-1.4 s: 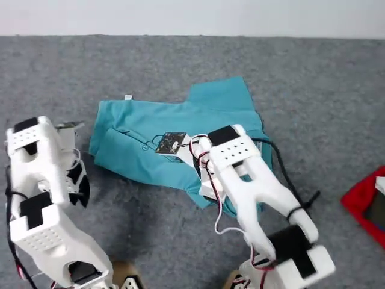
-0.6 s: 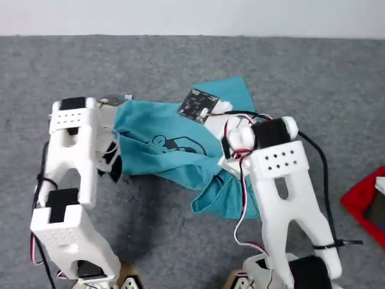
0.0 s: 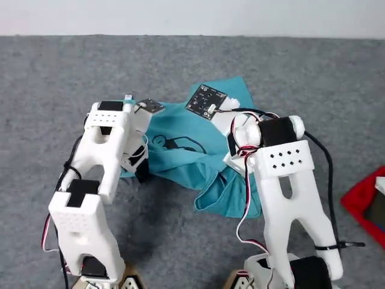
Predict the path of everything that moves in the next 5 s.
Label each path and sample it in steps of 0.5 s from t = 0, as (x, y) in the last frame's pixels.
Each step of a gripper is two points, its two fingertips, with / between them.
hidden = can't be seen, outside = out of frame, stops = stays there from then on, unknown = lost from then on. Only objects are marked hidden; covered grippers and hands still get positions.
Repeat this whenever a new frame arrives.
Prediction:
teal T-shirt: (189, 144) (189, 143) (190, 142) (190, 141) (188, 133) (186, 126) (185, 125) (181, 125) (176, 125) stops
left gripper: (136, 179)/(142, 183) (130, 167)/(135, 170) (123, 154)/(128, 157) (117, 142)/(122, 144) (120, 117)/(124, 118) (112, 107)/(117, 107) (104, 113)/(109, 114) (91, 113)/(97, 113) (68, 110)/(77, 111) (63, 140)/(72, 143) (47, 178)/(57, 181)
right gripper: (236, 166)/(233, 170) (239, 160)/(236, 163) (242, 153)/(239, 157) (245, 147)/(242, 151) (246, 110)/(242, 114) (247, 100)/(244, 103) (258, 112)/(254, 116) (264, 137)/(258, 141) (252, 158)/(245, 163) (236, 147)/(228, 152) (233, 139)/(227, 143)

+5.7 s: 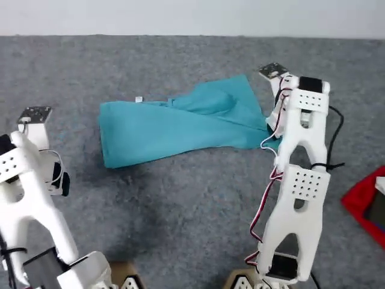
teal T-shirt: (188, 123) (188, 123) (203, 125) (214, 127) (214, 127) (214, 127) (211, 134) (194, 154) (177, 171) stops
left gripper: (55, 193)/(66, 197) (87, 178)/(98, 182) (111, 172)/(121, 177) (133, 163)/(142, 170) (142, 163)/(153, 170) (146, 160)/(154, 164) (136, 174)/(141, 176) (119, 204)/(124, 207) (104, 222)/(128, 235) (77, 199)/(121, 207) (37, 202)/(89, 201)
right gripper: (277, 134)/(273, 138) (275, 127)/(271, 131) (291, 128)/(287, 131) (303, 128)/(298, 131) (301, 127)/(297, 131) (304, 123)/(298, 126) (308, 122)/(301, 126) (297, 126)/(289, 130) (283, 128)/(274, 133) (248, 127)/(240, 132) (207, 126)/(200, 132)

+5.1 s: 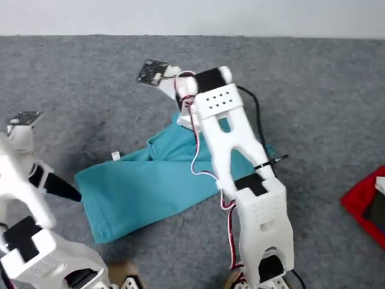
teal T-shirt: (175, 172) (175, 172) (175, 172) (175, 172) (175, 171) (178, 168) (181, 165) stops
left gripper: (29, 204)/(82, 201) (31, 207)/(83, 205) (31, 208)/(84, 206) (31, 208)/(84, 206) (33, 211)/(86, 209) (35, 214)/(88, 213) (35, 214)/(88, 213) (42, 222)/(96, 222) (51, 229)/(106, 227) (57, 228)/(113, 224) (89, 196)/(143, 205)
right gripper: (199, 126)/(192, 132) (189, 131)/(182, 137) (189, 124)/(182, 131) (188, 133)/(183, 138) (191, 132)/(187, 136) (206, 118)/(202, 122) (219, 112)/(215, 116) (236, 107)/(231, 112) (247, 113)/(241, 119) (283, 108)/(275, 113) (270, 154)/(263, 158)

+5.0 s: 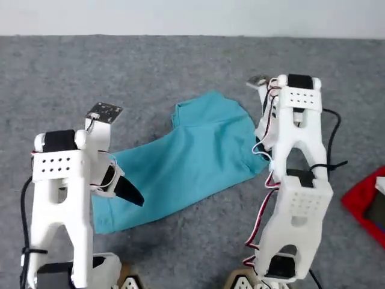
teal T-shirt: (181, 165) (181, 165) (183, 166) (202, 170) (229, 177) (235, 179) (235, 179) (235, 179) (236, 178) (236, 178) (235, 181)
left gripper: (89, 196)/(143, 205) (89, 196)/(143, 205) (89, 198)/(143, 207) (90, 200)/(144, 210) (90, 200)/(144, 211) (90, 200)/(144, 211) (90, 200)/(144, 211) (90, 201)/(144, 211) (90, 201)/(144, 211) (90, 201)/(144, 211) (91, 203)/(144, 214)
right gripper: (270, 154)/(263, 158) (261, 161)/(256, 165) (267, 166)/(263, 170) (299, 174)/(294, 178) (334, 183)/(329, 186) (333, 155)/(326, 159) (306, 131)/(298, 136) (279, 127)/(271, 131) (279, 121)/(273, 125) (280, 115)/(275, 119) (278, 141)/(273, 144)

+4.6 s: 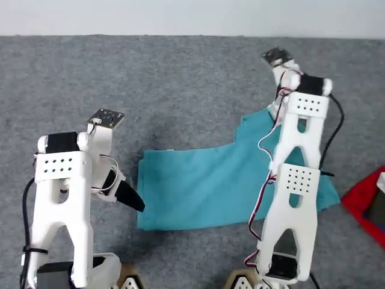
teal T-shirt: (236, 178) (235, 182) (234, 187) (233, 190) (233, 190) (233, 190) (233, 190) (233, 190) (222, 187) (178, 178) (182, 179)
left gripper: (90, 201)/(144, 211) (91, 204)/(144, 215) (91, 207)/(144, 219) (91, 209)/(144, 222) (91, 209)/(144, 222) (89, 195)/(143, 204) (117, 182)/(159, 190) (132, 190)/(169, 201) (132, 189)/(139, 194) (94, 168)/(99, 171) (130, 177)/(135, 180)
right gripper: (280, 114)/(276, 118) (277, 147)/(273, 151) (275, 180)/(270, 184) (279, 196)/(273, 199) (289, 158)/(281, 163) (260, 172)/(252, 176) (315, 163)/(307, 167) (342, 173)/(334, 177) (355, 180)/(348, 184) (355, 181)/(347, 185) (356, 183)/(349, 187)

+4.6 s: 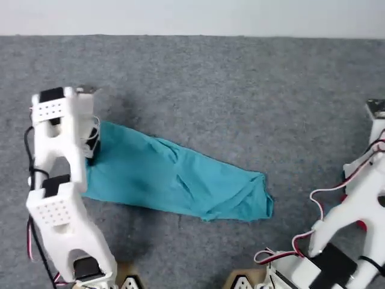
teal T-shirt: (169, 176) (185, 180) (201, 184) (217, 188) (216, 189) (216, 189) (214, 192) (210, 196) stops
left gripper: (86, 164)/(91, 166) (141, 180)/(146, 183) (196, 197)/(200, 200) (251, 213)/(254, 217) (228, 170)/(235, 178) (189, 161)/(198, 168) (179, 178)/(187, 185) (166, 197)/(174, 205) (141, 182)/(154, 191) (95, 174)/(111, 179) (53, 173)/(72, 175)
right gripper: (355, 181)/(347, 185) (357, 184)/(349, 187) (358, 186)/(351, 190) (360, 188)/(353, 193) (360, 188)/(353, 193) (360, 188)/(353, 193) (340, 188)/(333, 192) (284, 195)/(277, 201) (226, 211)/(220, 218) (216, 203)/(210, 210) (209, 197)/(203, 204)

